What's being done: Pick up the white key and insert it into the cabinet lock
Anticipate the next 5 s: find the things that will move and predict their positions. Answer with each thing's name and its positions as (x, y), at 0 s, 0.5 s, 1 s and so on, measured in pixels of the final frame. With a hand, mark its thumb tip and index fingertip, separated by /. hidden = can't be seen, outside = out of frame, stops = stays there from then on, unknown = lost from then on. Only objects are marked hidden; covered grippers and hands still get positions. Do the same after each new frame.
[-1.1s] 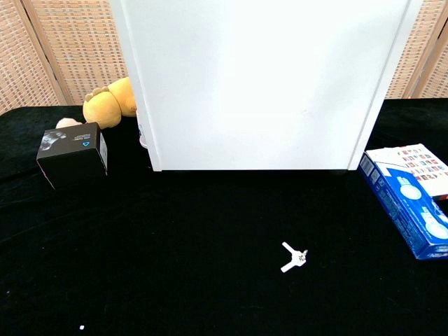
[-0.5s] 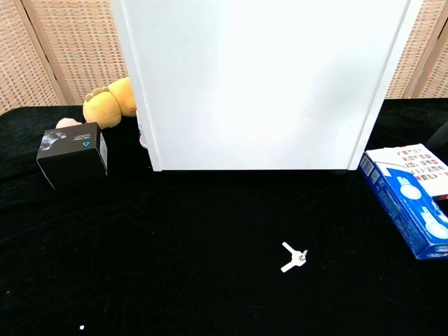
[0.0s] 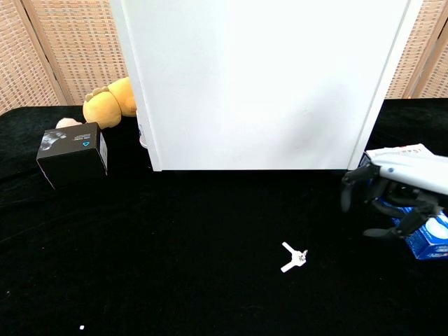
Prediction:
silver-white keys on a ring: (295, 258) (295, 258) (291, 259) (291, 259) (291, 259) (291, 259) (290, 260) (291, 255) (286, 218) (276, 139) (257, 51)
five-fingered robot hand: (365, 233)/(345, 209) (328, 255)/(318, 242) (310, 259)/(302, 252) (305, 255)/(298, 247) (300, 255)/(294, 247) (298, 252)/(292, 246) (297, 254)/(294, 249) (294, 245)/(290, 241) (285, 206)/(281, 200) (275, 121)/(271, 115) outside

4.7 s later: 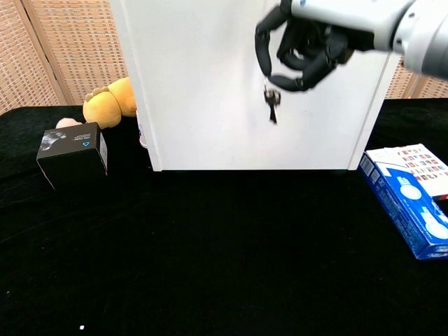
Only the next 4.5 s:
silver-white keys on a ring: (272, 102) (247, 17) (253, 1) (265, 3) (269, 5) (273, 4) (269, 1) (266, 10) stops

